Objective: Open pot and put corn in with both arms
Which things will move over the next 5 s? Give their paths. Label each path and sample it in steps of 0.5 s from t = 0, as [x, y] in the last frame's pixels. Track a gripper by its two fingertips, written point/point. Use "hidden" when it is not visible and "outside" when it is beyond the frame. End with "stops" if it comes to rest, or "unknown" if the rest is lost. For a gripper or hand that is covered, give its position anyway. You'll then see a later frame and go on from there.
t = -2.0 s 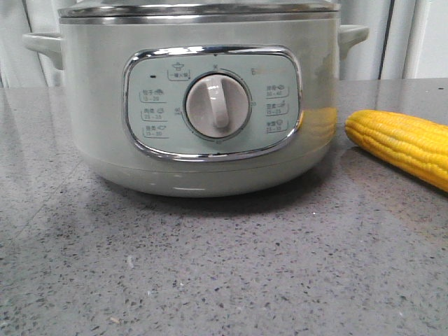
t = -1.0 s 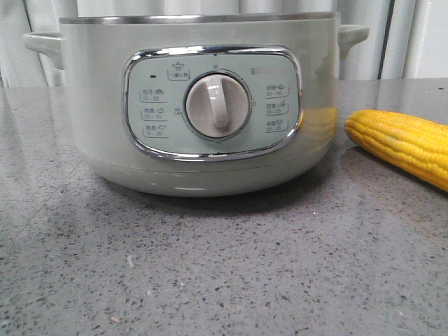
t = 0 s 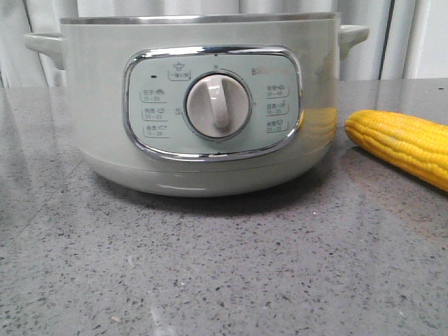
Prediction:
glass pot lid: hidden hidden hidden [28, 150] [31, 160] [30, 130] [20, 63] [15, 71] [31, 167] stops
yellow corn cob: [406, 145] [406, 145] [406, 145] [406, 145] [406, 145] [406, 144] [423, 104] hidden hidden hidden [223, 7]
right gripper: outside outside outside outside outside [442, 158]/[447, 136] outside outside outside outside [234, 10]/[248, 6]

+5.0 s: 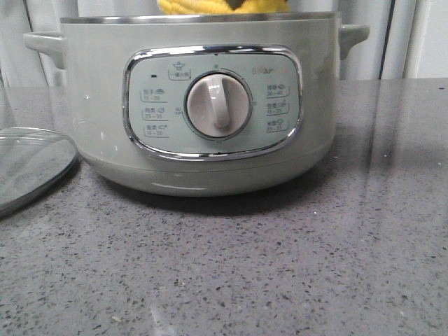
right gripper: [234, 10]/[248, 6] [218, 1]/[270, 10] outside outside outside outside outside outside outside outside outside

